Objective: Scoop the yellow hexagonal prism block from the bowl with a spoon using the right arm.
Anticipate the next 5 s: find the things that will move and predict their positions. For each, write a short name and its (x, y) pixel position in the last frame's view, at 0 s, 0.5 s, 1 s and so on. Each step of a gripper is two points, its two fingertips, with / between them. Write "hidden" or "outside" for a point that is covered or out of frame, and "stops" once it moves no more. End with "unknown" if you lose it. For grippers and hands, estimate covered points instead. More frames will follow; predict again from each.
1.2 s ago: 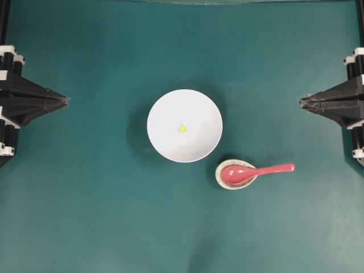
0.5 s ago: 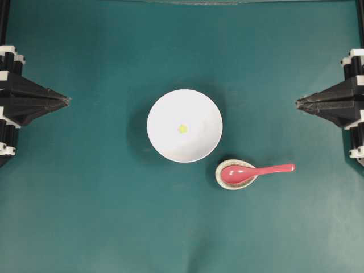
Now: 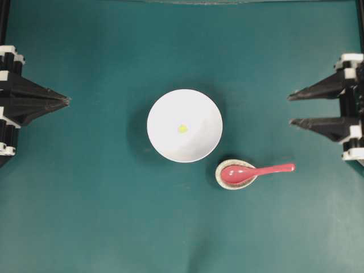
red spoon: (255, 172) (255, 172) (255, 172) (255, 172) (254, 172) (254, 172) (253, 172) (252, 170) (246, 161) (230, 136) (215, 117)
robot's right gripper: (296, 133)/(292, 91) (275, 163)/(270, 127) (271, 185)/(264, 152) (270, 189)/(263, 157) (268, 188)/(262, 157) (268, 186)/(263, 155) (267, 180)/(264, 160) (267, 180)/(264, 160) (259, 171)/(257, 150) (239, 143)/(239, 122) (227, 127)/(230, 108)

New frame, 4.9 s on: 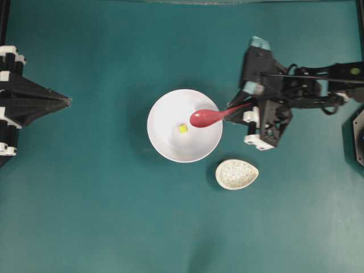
red spoon: (218, 115) (210, 122) (205, 124) (196, 126) (186, 124) (181, 121) (178, 117) (181, 109) (194, 96) (202, 93) (209, 90)
yellow hexagonal block: (183, 129) (183, 129) (180, 129) (172, 130) (162, 128) (158, 124) (155, 120) (157, 112) (167, 97) (177, 94) (185, 92)
robot's left gripper: (64, 101)/(63, 107) (64, 101)/(63, 107) (64, 101)/(63, 107) (64, 101)/(63, 107) (64, 101)/(63, 107) (64, 101)/(63, 107) (64, 101)/(64, 107) (64, 101)/(64, 107) (64, 101)/(64, 107) (65, 101)/(64, 107) (65, 87)/(65, 94)
robot's right gripper: (228, 126)/(231, 106) (221, 130)/(224, 110) (220, 132)/(223, 113) (204, 132)/(207, 114) (191, 130)/(194, 110) (187, 128)/(191, 109) (186, 124)/(190, 105) (187, 119)/(191, 99) (215, 104)/(218, 80) (224, 103)/(226, 79) (224, 103)/(226, 79)

